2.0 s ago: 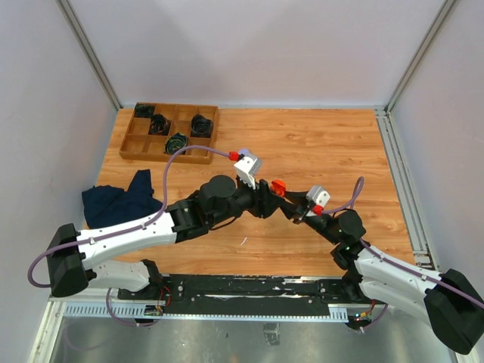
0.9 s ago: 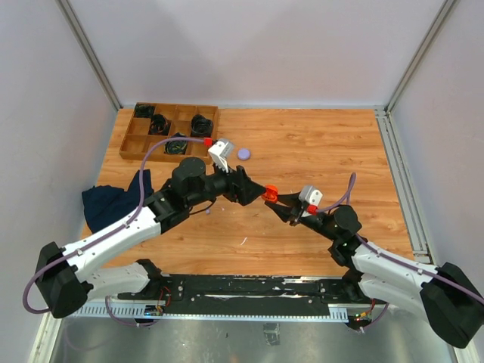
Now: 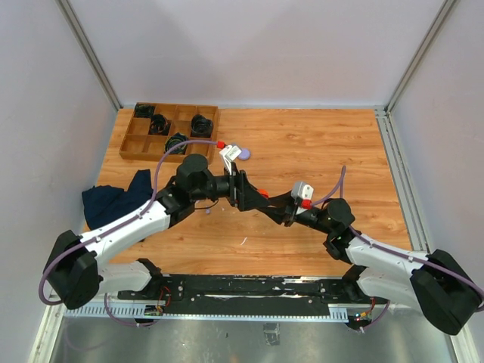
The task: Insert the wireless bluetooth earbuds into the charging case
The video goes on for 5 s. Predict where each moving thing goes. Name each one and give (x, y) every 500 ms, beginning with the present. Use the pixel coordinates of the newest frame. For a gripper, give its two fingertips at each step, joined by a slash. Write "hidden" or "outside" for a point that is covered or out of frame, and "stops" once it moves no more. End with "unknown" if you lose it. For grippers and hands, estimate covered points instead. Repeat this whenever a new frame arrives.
orange charging case: (262, 196) (257, 203) (256, 204) (256, 204) (255, 208) (259, 205) (283, 216) (289, 218) stops
robot's left gripper: (261, 194)/(269, 202) (255, 190)/(262, 199) (251, 192)/(260, 199) (254, 197)/(260, 204) (256, 195)/(259, 204) (241, 186)/(252, 194) (206, 176)/(228, 182) (184, 178)/(209, 183) (172, 175)/(198, 176) (190, 175)/(214, 176) (213, 161)/(236, 162)
robot's right gripper: (257, 207)/(259, 201) (254, 211)/(255, 204) (253, 212)/(254, 206) (253, 211)/(254, 205) (252, 215)/(253, 209) (257, 213)/(259, 208) (281, 222)/(286, 220) (286, 225)/(293, 224) (286, 215)/(303, 211) (280, 200)/(299, 192) (284, 199)/(306, 190)

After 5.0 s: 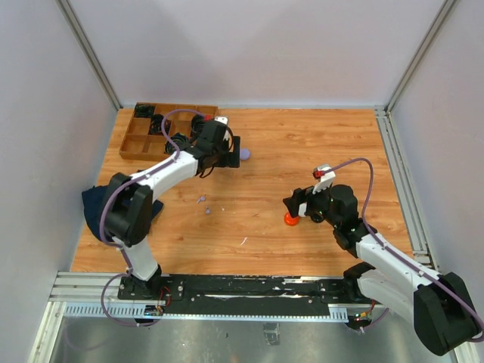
purple charging case: (244, 154) (244, 154) hidden hidden hidden hidden (261, 198) (264, 200) (264, 203) (265, 202) (268, 196)
robot's left gripper: (215, 160)/(238, 161) (229, 149)/(249, 152) (238, 151)/(251, 155) (239, 161)/(250, 166) (240, 184)/(248, 193) (251, 190)/(255, 204) (262, 192)/(262, 208) (266, 193)/(265, 210) (267, 197)/(265, 214) (266, 193)/(264, 216) (253, 179)/(262, 209)
robot's right gripper: (284, 199)/(307, 190) (286, 199)/(309, 191) (286, 199)/(309, 191) (286, 198)/(309, 190) (281, 201)/(301, 191) (272, 203)/(286, 193) (267, 205)/(275, 197) (263, 206)/(268, 200) (262, 209)/(264, 206) (263, 209)/(264, 206) (267, 201)/(268, 197)

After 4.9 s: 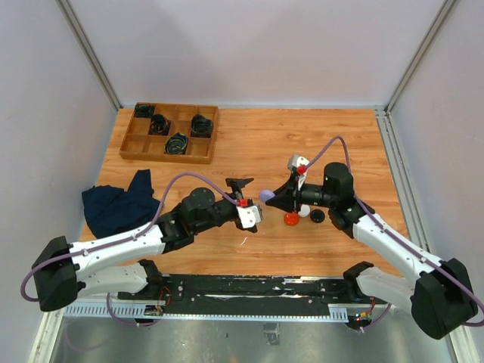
robot's left gripper: (254, 180)/(262, 209) (245, 172)/(262, 199) (256, 178)/(269, 203) (258, 179)/(272, 202) (256, 176)/(270, 197) (253, 169)/(268, 188) (240, 172)/(260, 184) (207, 193)/(231, 196) (200, 208)/(222, 207) (207, 206)/(228, 207) (216, 206)/(236, 209)

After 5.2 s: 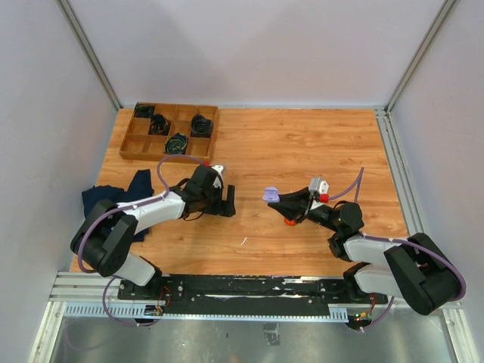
robot's left gripper: (215, 209)/(235, 212) (210, 213)/(231, 216) (209, 202)/(231, 206) (210, 207)/(232, 212) (214, 210)/(235, 217) (210, 211)/(232, 218) (199, 206)/(223, 201) (200, 213)/(218, 204) (204, 210)/(214, 206) stops

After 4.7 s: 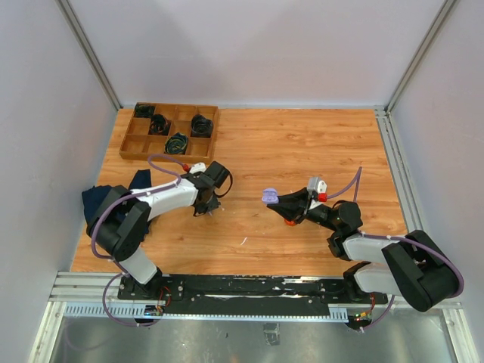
purple earbud: (209, 212) (210, 212) hidden hidden hidden hidden hidden hidden (271, 193) stops
robot's left gripper: (206, 209)/(211, 207) (210, 209)/(214, 208) (229, 193)/(233, 193) (252, 176)/(256, 177) (265, 181)/(270, 182) (271, 182)/(275, 185) (273, 184)/(277, 187) (272, 187)/(278, 191) (266, 185)/(285, 199) (245, 178)/(270, 191) (212, 180)/(238, 185)

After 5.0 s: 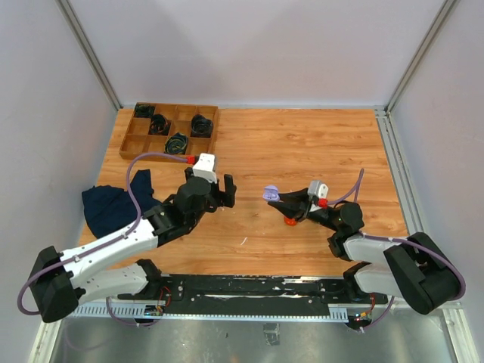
purple earbud: hidden hidden hidden hidden hidden (206, 201) (209, 201) (212, 202) hidden hidden (247, 180)
robot's left gripper: (210, 181)/(235, 185) (191, 192)/(214, 190) (194, 199)/(214, 197) (202, 202)/(217, 200) (198, 198)/(211, 196) (201, 197)/(211, 196) (204, 198)/(211, 197) (207, 199)/(212, 199) (214, 189)/(219, 189) (227, 178)/(232, 179) (248, 176)/(252, 181)

